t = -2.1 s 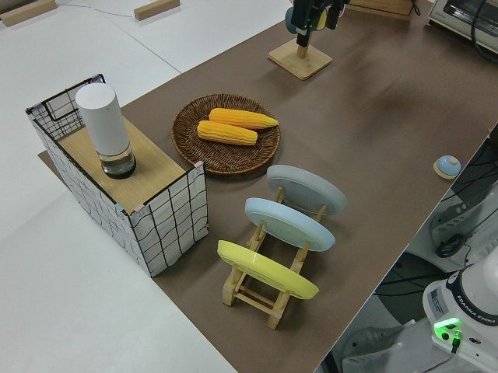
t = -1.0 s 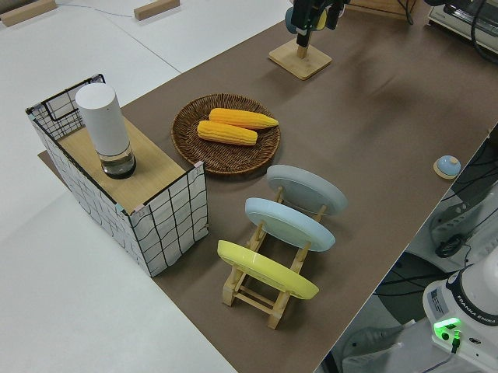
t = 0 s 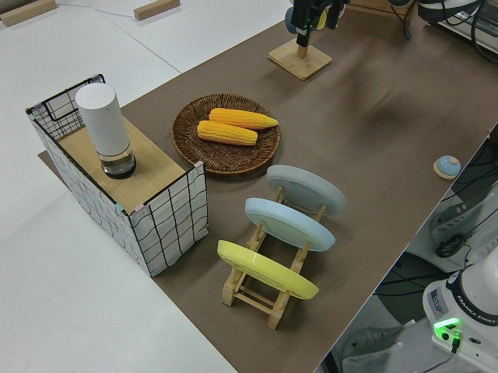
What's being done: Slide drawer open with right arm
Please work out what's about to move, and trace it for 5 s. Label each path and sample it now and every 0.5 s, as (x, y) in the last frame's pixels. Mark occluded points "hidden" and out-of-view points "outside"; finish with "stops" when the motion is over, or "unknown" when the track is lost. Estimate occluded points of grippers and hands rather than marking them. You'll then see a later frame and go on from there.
wooden drawer: hidden hidden (381, 2) (382, 2) (383, 2) (388, 2) (395, 3) (403, 3) stops

